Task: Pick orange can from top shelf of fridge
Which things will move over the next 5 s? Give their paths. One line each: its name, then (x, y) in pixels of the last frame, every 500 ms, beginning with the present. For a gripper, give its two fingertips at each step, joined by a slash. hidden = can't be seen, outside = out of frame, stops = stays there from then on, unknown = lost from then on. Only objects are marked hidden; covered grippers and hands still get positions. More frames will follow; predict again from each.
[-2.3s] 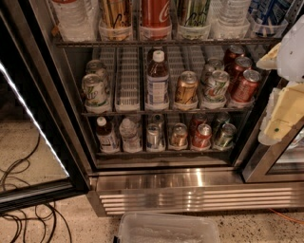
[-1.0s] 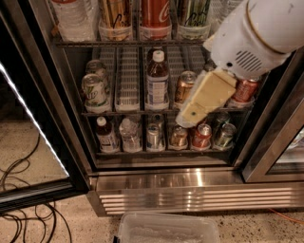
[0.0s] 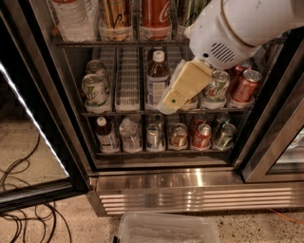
robot gripper: (164, 110)/(187, 33) (139, 88)/(164, 21) (114, 67)/(142, 10) (107, 66)/(135, 8) (97, 66)/(118, 6) (82, 60)/(102, 3) (77, 58)/(97, 2) (67, 56)/(89, 2) (63, 55)/(86, 2) (59, 64)/(73, 12) (54, 71)/(55, 21)

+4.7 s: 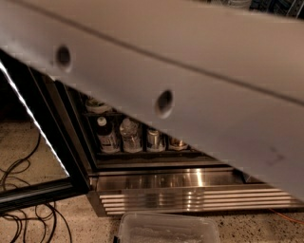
robot gripper: (55, 73)/(59, 21) (55, 70)/(54, 22) (59, 68)/(52, 23) (105, 32)/(63, 18) (122, 16)/(69, 13) (126, 10)/(72, 9) (127, 8)/(74, 7) (123, 22)/(68, 23) (134, 16)/(78, 21) (137, 14)/(79, 19) (136, 12)/(79, 17)

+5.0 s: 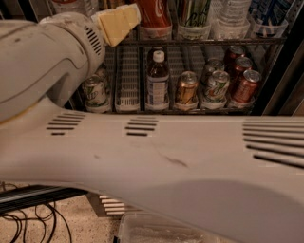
robot gripper: (136, 12)/(79, 17) (130, 10)/(74, 16) (123, 15)/(70, 22) (122, 14)/(70, 23) (125, 11)/(72, 23) (128, 9)/(79, 22) (131, 8)/(84, 19) (132, 3)/(87, 11) (134, 1)/(89, 5) (136, 3)/(89, 7) (137, 7)/(90, 9)

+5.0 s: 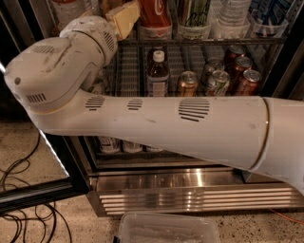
orange LaCroix can: (115, 14) (115, 14) (115, 14) (115, 14) (115, 14) (115, 14) (115, 14) (115, 14) (114, 13) (112, 6) (106, 1)
robot gripper: (137, 7)/(90, 9) (135, 9)/(89, 10) (139, 9)/(92, 10) (143, 3)/(93, 4) (142, 0)/(91, 0) (138, 1)/(89, 0) (135, 2)/(87, 0) (133, 1)/(91, 0) (132, 0)/(93, 0) (129, 0)/(90, 0) (125, 0)/(85, 0)

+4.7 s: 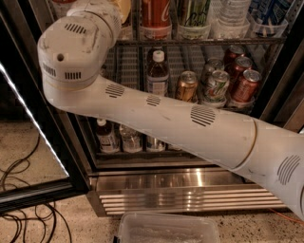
orange LaCroix can: (110, 1) (104, 0) hidden hidden hidden (112, 17) (111, 40) (110, 66) (109, 78) (109, 91) (112, 107)
orange LaCroix can: (118, 7) (117, 7) (117, 11) (116, 15) stops
robot gripper: (128, 0)/(89, 0) (124, 0)/(82, 0) (131, 0)/(85, 0) (140, 0)/(90, 0) (142, 0)/(90, 0) (135, 14)/(86, 10) (131, 38)/(87, 34) (130, 62)/(89, 60) (129, 72)/(88, 72) (129, 84)/(88, 86) (132, 101)/(91, 103)

